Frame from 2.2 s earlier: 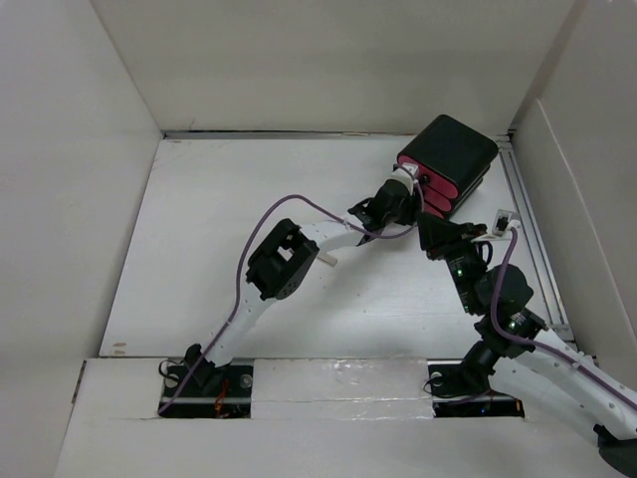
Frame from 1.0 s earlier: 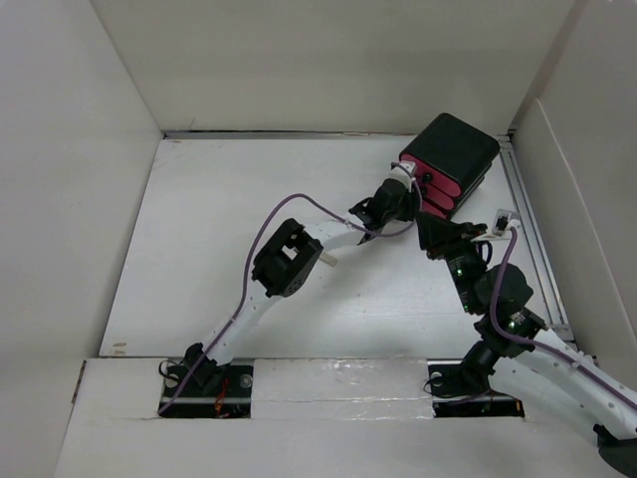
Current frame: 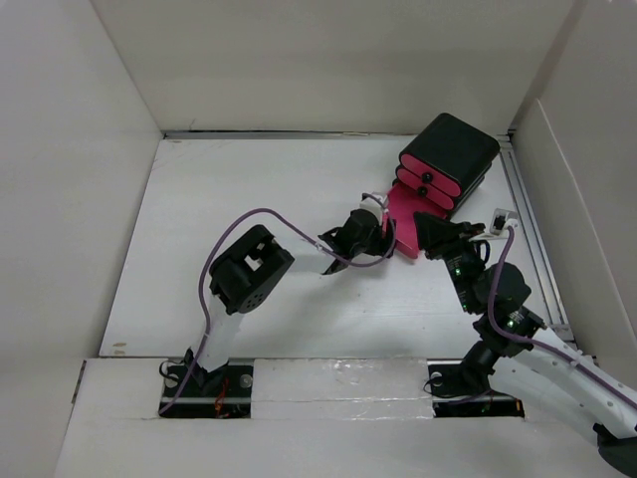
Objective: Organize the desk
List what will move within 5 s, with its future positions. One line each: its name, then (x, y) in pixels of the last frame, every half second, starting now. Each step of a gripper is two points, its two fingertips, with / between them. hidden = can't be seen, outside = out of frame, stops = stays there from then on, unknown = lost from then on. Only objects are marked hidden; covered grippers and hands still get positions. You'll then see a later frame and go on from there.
off-white rectangular eraser: hidden (327, 259) hidden hidden hidden hidden (397, 277) (397, 277) hidden hidden (398, 278)
robot's left gripper: (373, 236)/(393, 242) (331, 230)/(355, 229) (320, 254)/(338, 250) (330, 249)/(331, 249) (336, 241)/(337, 241) (372, 211)/(372, 211) (389, 214)/(396, 215) (392, 256)/(407, 268) (395, 263)/(404, 274) (394, 267)/(403, 279) (396, 275)/(400, 280)
robot's right gripper: (415, 210)/(422, 211) (412, 211)/(419, 211) (404, 213)/(412, 213) (402, 213)/(411, 213) (403, 212)/(412, 213) (405, 212)/(414, 212) (410, 210)/(419, 211) stops

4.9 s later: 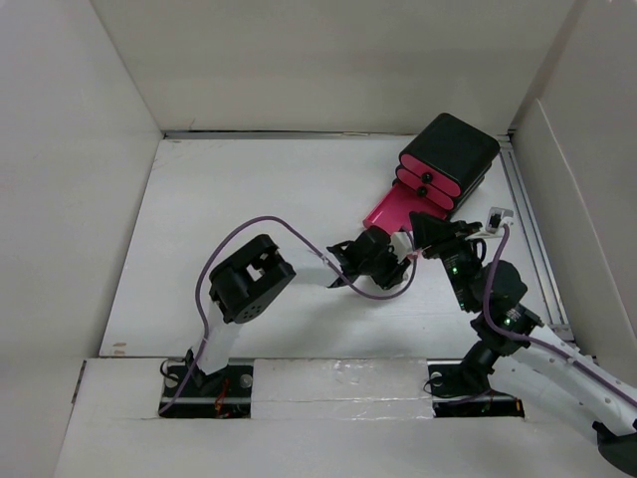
small tan eraser: hidden hidden hidden hidden (271, 264) hidden hidden hidden (394, 221) (393, 225) hidden
robot's left gripper: (396, 274)/(400, 280) (398, 276)/(399, 278) (405, 216)/(423, 224) (301, 228)/(324, 224) (256, 254)/(275, 246) (270, 255)/(280, 252) (279, 254)/(281, 254) (381, 209)/(383, 209) (372, 229)/(381, 230) (378, 244)/(386, 246) (383, 241)/(390, 243)

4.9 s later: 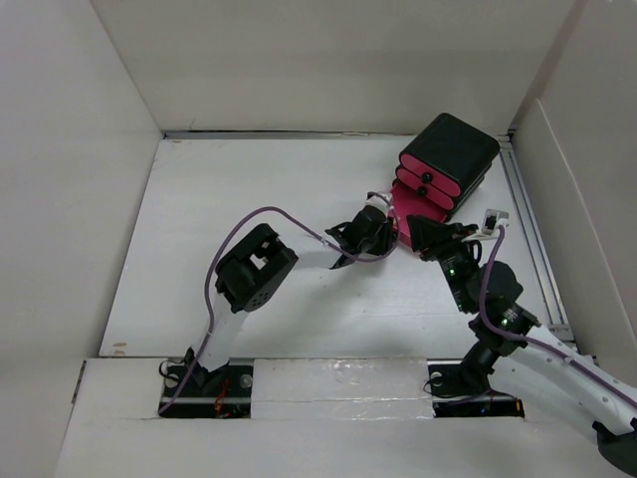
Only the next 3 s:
pink drawer with black knob: (414, 211) (421, 203) (430, 193) (433, 189) stops
robot's left gripper: (383, 242)/(390, 243) (390, 232)/(396, 233) (402, 210)/(411, 211) (404, 209)/(418, 210) (406, 206)/(426, 206) (391, 214)/(419, 215) (350, 203)/(381, 202)

